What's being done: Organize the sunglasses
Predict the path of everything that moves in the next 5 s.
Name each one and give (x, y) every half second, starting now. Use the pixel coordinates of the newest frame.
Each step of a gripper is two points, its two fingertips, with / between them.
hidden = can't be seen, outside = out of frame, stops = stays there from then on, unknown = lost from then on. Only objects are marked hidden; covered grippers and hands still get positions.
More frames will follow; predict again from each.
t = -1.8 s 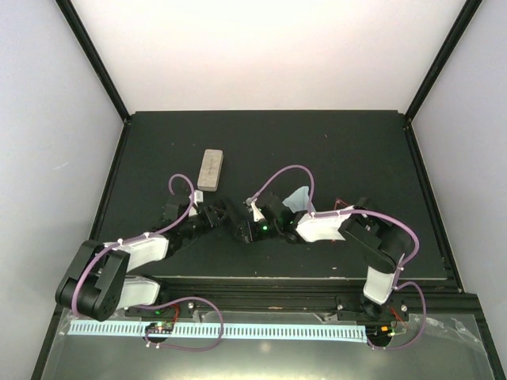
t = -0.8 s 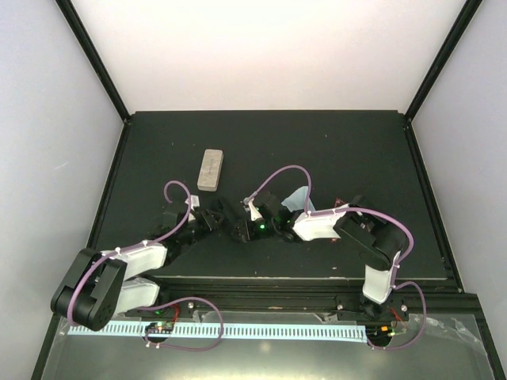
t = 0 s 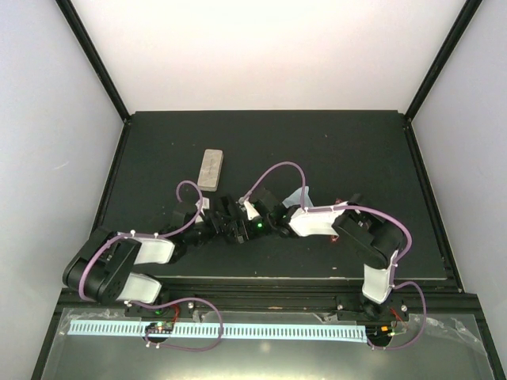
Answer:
black glasses case: (230, 215) (233, 212) (237, 209) (240, 206) (241, 204) (239, 205) (239, 205) (240, 204) (244, 202) stops
left gripper: (231, 221)/(233, 228) (231, 217)/(234, 225) (231, 215)/(235, 222) (232, 213)/(236, 219) (230, 212)/(233, 218) (224, 215)/(226, 222) (219, 213)/(221, 222) (222, 205)/(224, 215) (228, 199)/(230, 209) (227, 204)/(229, 213) (237, 207)/(238, 215)
right gripper: (234, 226)/(236, 237) (242, 223)/(244, 233) (248, 213)/(249, 225) (254, 206)/(255, 218) (257, 203)/(258, 215) (255, 203)/(258, 214) (253, 202)/(257, 214) (249, 202)/(254, 214) (253, 207)/(258, 219) (256, 201)/(261, 213) (266, 203)/(269, 215)

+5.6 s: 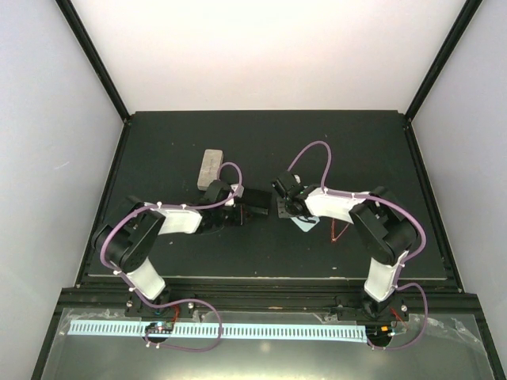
light blue cleaning cloth: (302, 208) (302, 217) (278, 250) (273, 255) (273, 255) (274, 254) stops
left gripper: (250, 211)/(250, 218) (246, 214)/(246, 221) (237, 225)/(237, 231) (249, 239)/(249, 245) (261, 255)/(261, 260) (258, 257)/(258, 261) (259, 256)/(258, 260) (260, 251)/(259, 255) (262, 239)/(260, 245) (264, 233)/(262, 239) (261, 234)/(260, 240)
right gripper: (278, 205)/(280, 217) (281, 217)/(285, 228) (264, 251)/(270, 262) (269, 252)/(274, 262) (272, 254)/(279, 265) (273, 252)/(280, 263) (276, 242)/(281, 250) (277, 245)/(282, 255) (280, 249)/(284, 259) (281, 251)/(285, 260) (283, 246)/(287, 256)

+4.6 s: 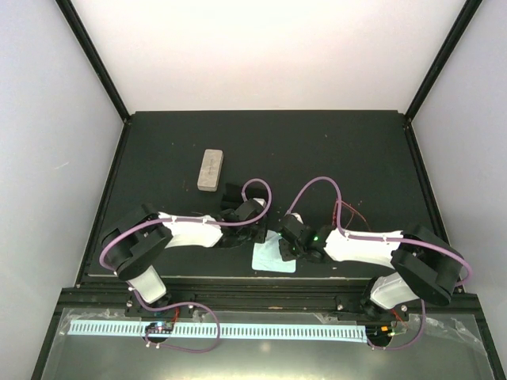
left gripper: (265, 232)/(263, 238) (261, 234)/(259, 240) (257, 233)/(255, 239) (256, 232)/(254, 238) (257, 231)/(255, 237) (259, 229)/(258, 235) (262, 228)/(260, 234) (259, 227)/(257, 234) (256, 231)/(254, 239) (254, 239)/(252, 246) (253, 243)/(251, 250)
right gripper: (281, 251)/(285, 260) (284, 245)/(287, 255) (283, 238)/(286, 247) (281, 234)/(284, 242) (279, 233)/(283, 242) (280, 233)/(283, 241) (282, 233)/(285, 241) (282, 232)/(285, 241) (283, 235)/(286, 245) (285, 241)/(289, 251) (287, 244)/(290, 254)

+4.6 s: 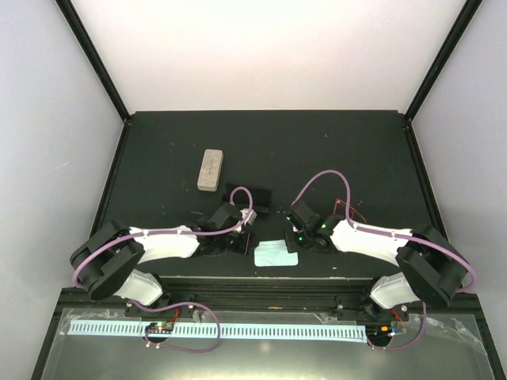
left gripper: (253, 241)/(251, 249) (253, 243)/(251, 250) (257, 248)/(255, 254) (264, 254)/(263, 258) (264, 251)/(264, 255) (264, 249)/(263, 253) (264, 247)/(262, 251) (257, 245)/(256, 251) (254, 244)/(253, 252) (257, 247)/(256, 255) (260, 249)/(258, 257)
right gripper: (286, 242)/(289, 253) (287, 245)/(291, 255) (287, 250)/(290, 259) (284, 254)/(287, 260) (282, 250)/(286, 256) (281, 249)/(284, 257) (280, 249)/(283, 258) (292, 249)/(295, 258) (296, 250)/(299, 259) (290, 251)/(293, 261) (284, 253)/(288, 263)

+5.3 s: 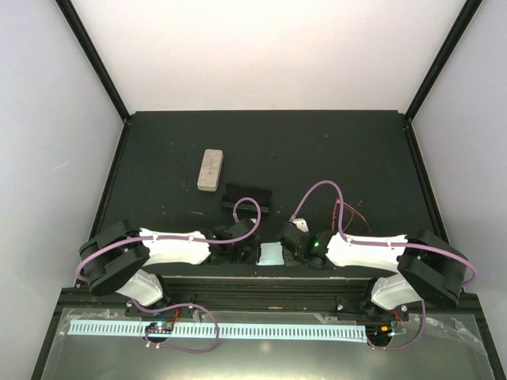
light blue cleaning cloth: (276, 254) (273, 249) (255, 222) (248, 202) stops
left gripper: (261, 249)/(259, 258) (258, 244)/(257, 253) (243, 217)/(242, 226) (238, 197)/(236, 206) (236, 194)/(233, 202) (235, 195)/(231, 203) (235, 195)/(231, 203) (234, 195)/(230, 203) (229, 195)/(226, 203) (224, 199)/(222, 206) (218, 202)/(218, 208)
right gripper: (283, 253)/(286, 264) (278, 250)/(282, 260) (260, 225)/(263, 236) (250, 204)/(252, 215) (248, 199)/(250, 209) (250, 200)/(252, 209) (250, 201)/(253, 211) (251, 202)/(253, 212) (249, 202)/(252, 212) (244, 204)/(249, 215) (239, 207)/(246, 218)

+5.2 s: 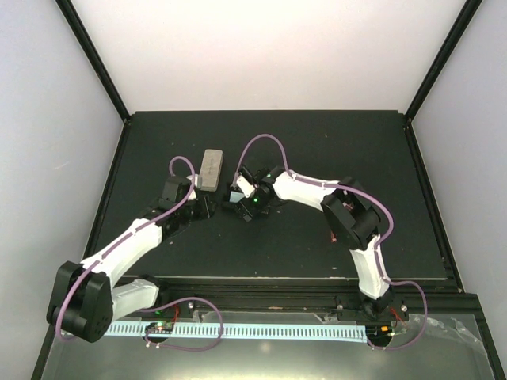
red sunglasses: (346, 219) (346, 219) (346, 219) (344, 220) (337, 218) (313, 211) (269, 199) (245, 205) (241, 208) stops
left gripper: (216, 203)/(216, 209) (219, 206)/(219, 213) (221, 212)/(221, 219) (222, 210)/(222, 216) (222, 206)/(223, 211) (224, 202)/(226, 206) (230, 199)/(234, 204) stops
right gripper: (237, 208)/(245, 219) (265, 211)/(272, 220) (312, 214)/(319, 222) (327, 221)/(334, 229) (329, 224)/(334, 232) (314, 213)/(316, 222) (274, 197)/(276, 206) (249, 202)/(251, 209) (245, 203)/(247, 212) (249, 204)/(250, 214) (257, 207)/(257, 215)

